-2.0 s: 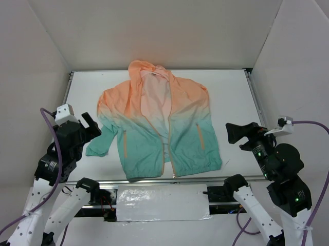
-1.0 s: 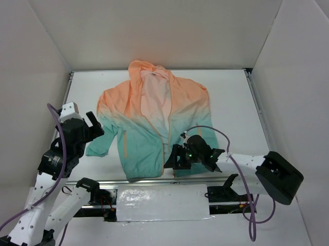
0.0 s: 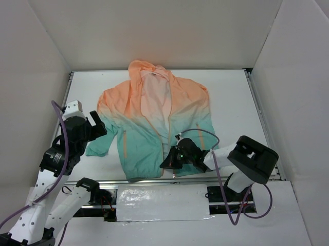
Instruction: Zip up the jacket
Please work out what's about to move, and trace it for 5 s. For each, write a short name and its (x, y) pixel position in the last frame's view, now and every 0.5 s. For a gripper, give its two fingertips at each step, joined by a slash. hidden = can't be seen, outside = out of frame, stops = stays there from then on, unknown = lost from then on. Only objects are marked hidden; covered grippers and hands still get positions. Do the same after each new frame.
robot's left gripper: (84, 129)/(103, 123) (129, 140)/(140, 140) (146, 162)/(152, 163) (145, 164)/(153, 164) (147, 163)/(154, 163) (148, 164)/(152, 165) (148, 164)/(152, 164) stops
robot's right gripper: (160, 166)/(160, 166) (156, 156)/(156, 156) (156, 156)/(156, 156) (153, 156)/(153, 156) (151, 157)/(151, 157) (150, 157)/(150, 157) (150, 158)/(150, 158) (150, 158)/(150, 158) (150, 159)/(150, 159) (149, 157)/(154, 159) (152, 165)/(155, 165)

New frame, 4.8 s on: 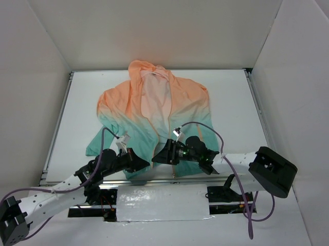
robot's right gripper: (152, 159)/(157, 161) (151, 166)/(152, 167) (150, 166)/(151, 166) (150, 166)/(151, 166) (150, 166)/(150, 166) (150, 166)/(150, 166) (150, 166)/(150, 166) (148, 166)/(152, 166) (158, 155)/(169, 155) (179, 173)/(186, 171) (177, 173)/(184, 171)

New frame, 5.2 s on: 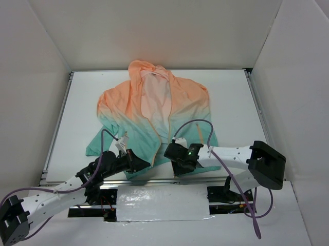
robot's left gripper: (149, 163)/(149, 163) (149, 164)/(149, 164) (152, 155)/(152, 155) (156, 143)/(156, 143) (157, 145)/(157, 145) stops
robot's right gripper: (177, 173)/(184, 171) (177, 173)/(177, 173) (169, 164)/(169, 164) (169, 158)/(169, 158) (167, 153)/(167, 153) stops

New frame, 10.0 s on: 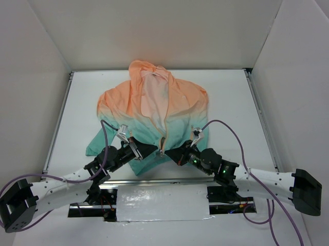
robot's left gripper: (157, 146)/(157, 146) (157, 147)/(157, 147) (157, 147)/(157, 147) (157, 147)/(157, 147) (158, 150)/(158, 150) (158, 157)/(158, 157) (162, 164)/(162, 164) (162, 169)/(162, 169) (161, 174)/(161, 174) stops
robot's right gripper: (166, 151)/(166, 151) (166, 151)/(166, 151) (166, 149)/(166, 149) (166, 146)/(166, 146) (166, 147)/(166, 147) (167, 154)/(167, 154) (171, 161)/(171, 161) (171, 166)/(171, 166) (165, 167)/(171, 165) (162, 178)/(167, 176) (162, 184)/(167, 183)

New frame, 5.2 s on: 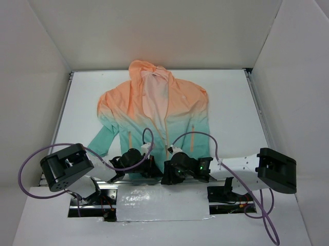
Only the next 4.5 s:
robot's right gripper: (161, 183)/(167, 182) (163, 181)/(167, 180) (165, 180)/(165, 180) (164, 180)/(164, 180) (163, 179)/(163, 179) (164, 179)/(164, 179) (165, 176)/(165, 176) (168, 174)/(168, 174) (171, 167)/(171, 167) (170, 157)/(173, 161)

